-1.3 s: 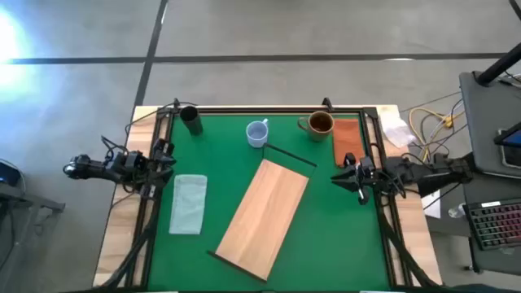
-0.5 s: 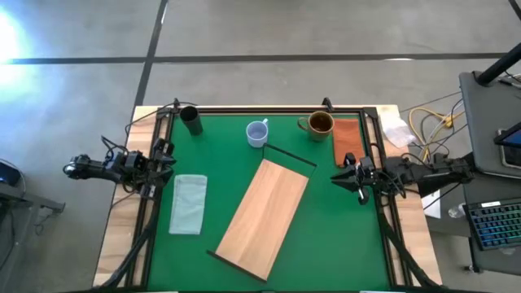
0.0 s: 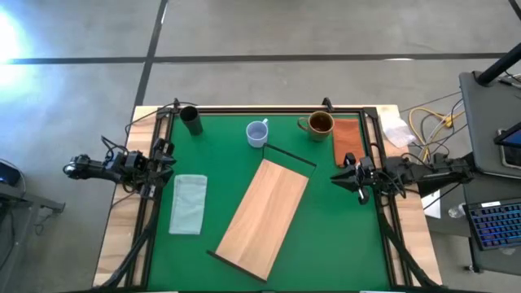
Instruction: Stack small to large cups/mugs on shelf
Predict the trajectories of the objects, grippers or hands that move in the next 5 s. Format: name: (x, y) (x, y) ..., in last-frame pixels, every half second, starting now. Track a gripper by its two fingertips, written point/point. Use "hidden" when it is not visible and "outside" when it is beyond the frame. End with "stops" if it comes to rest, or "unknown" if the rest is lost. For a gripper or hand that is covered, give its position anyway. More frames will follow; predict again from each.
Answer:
light blue mug: (257, 133) (257, 133) (257, 133) (257, 133) (257, 133) (257, 133) (257, 133) (257, 133) (261, 135) (257, 132) (267, 162)
robot's left gripper: (176, 161)/(174, 170) (176, 161)/(174, 170) (176, 161)/(174, 170) (175, 161)/(173, 169) (134, 144)/(128, 152) (179, 123)/(182, 126) (189, 131)/(193, 135) (189, 134)/(192, 137) stops
robot's right gripper: (333, 182)/(332, 179) (336, 173)/(334, 171) (287, 133)/(288, 130) (271, 115)/(273, 114) (267, 99)/(270, 98) (273, 109)/(278, 107) (265, 122)/(272, 119) (261, 128)/(268, 124) (264, 130)/(269, 128) (263, 120)/(263, 120) (270, 155)/(270, 155)

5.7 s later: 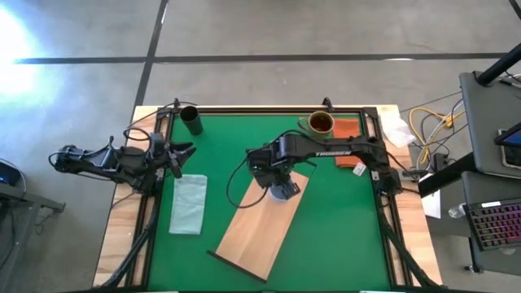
brown mug: (319, 125) (319, 125) (319, 125) (319, 125) (319, 125) (319, 125) (319, 126) (320, 127) (315, 119) (296, 134) (282, 193)
robot's right gripper: (274, 181)/(274, 181) (271, 183)/(271, 183) (268, 182)/(266, 179) (267, 157)/(268, 149) (316, 107)/(322, 104) (320, 119)/(330, 114) (323, 121)/(333, 117) (325, 124)/(329, 122) (323, 117)/(323, 117) (304, 121)/(305, 121) (293, 195)/(294, 195)

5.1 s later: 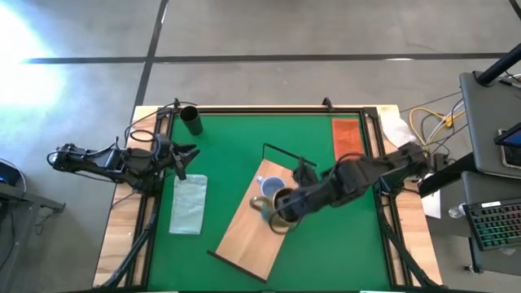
brown mug: (279, 207) (272, 210) (265, 214) (264, 214) (263, 213) (262, 213) (263, 215) stops
robot's left gripper: (198, 146)/(201, 151) (211, 170)/(212, 176) (219, 185)/(220, 191) (224, 191)/(224, 198) (223, 192)/(223, 199) (224, 193)/(224, 200) (224, 192)/(224, 199) (224, 192)/(224, 199) (224, 190)/(225, 197) (217, 153)/(219, 160) (186, 104)/(191, 107)
robot's right gripper: (292, 204)/(293, 203) (284, 220)/(286, 219) (276, 215)/(277, 215) (274, 216)/(276, 215) (272, 209)/(274, 209) (272, 211)/(274, 210) (271, 214)/(277, 212) (273, 219)/(279, 217) (275, 218)/(282, 215) (293, 182)/(301, 179) (316, 162)/(327, 158)

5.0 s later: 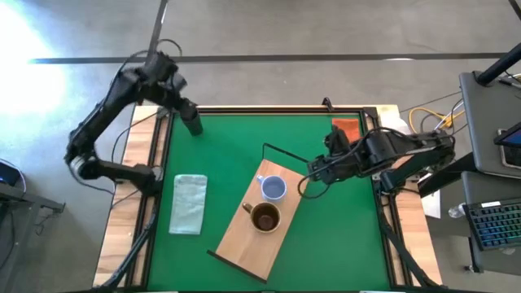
tall black cup: (191, 120) (191, 120) (191, 120) (191, 121) (188, 121) (198, 151) (217, 208) (221, 238) (233, 248) (243, 251) (246, 249)
robot's left gripper: (186, 104)/(191, 107) (178, 102)/(183, 105) (180, 106)/(185, 108) (183, 110)/(187, 113) (183, 113)/(183, 113) (186, 138)/(186, 138) (215, 198)/(215, 198) (215, 225)/(215, 225) (232, 236)/(232, 236) (246, 240)/(246, 240) (253, 239)/(253, 239)
robot's right gripper: (316, 162)/(327, 158) (333, 160)/(345, 156) (335, 160)/(348, 156) (335, 160)/(348, 156) (334, 160)/(347, 157) (331, 156)/(343, 151) (321, 168)/(330, 161) (317, 213)/(328, 208) (285, 241)/(295, 237) (269, 259)/(271, 257) (274, 266)/(274, 266)

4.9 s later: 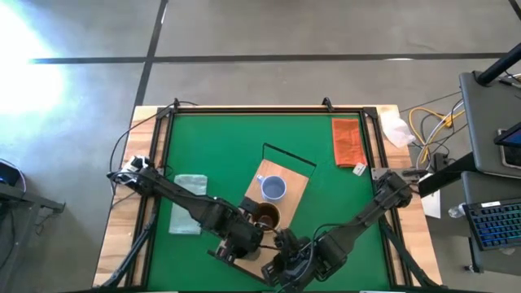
robot's left gripper: (251, 238)/(251, 238) (253, 241)/(252, 244) (248, 228)/(245, 235) (215, 232)/(209, 239) (204, 166)/(201, 173) (206, 155)/(205, 160) (203, 167)/(202, 171) (209, 168)/(209, 171) stops
robot's right gripper: (272, 264)/(272, 264) (276, 266)/(276, 266) (276, 257)/(276, 257) (295, 257)/(295, 257) (294, 204)/(294, 204) (326, 172)/(326, 172) (327, 174)/(327, 174) (320, 172)/(320, 172) (324, 162)/(324, 162) (346, 166)/(346, 166) (341, 175)/(341, 175)

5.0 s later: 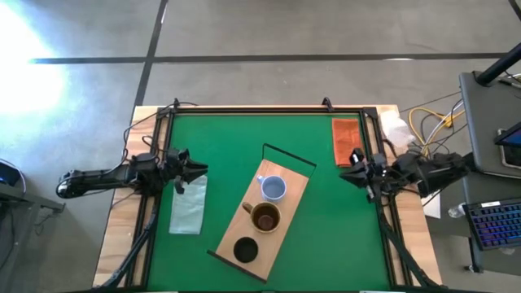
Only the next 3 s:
robot's right gripper: (341, 175)/(341, 175) (333, 183)/(333, 183) stops

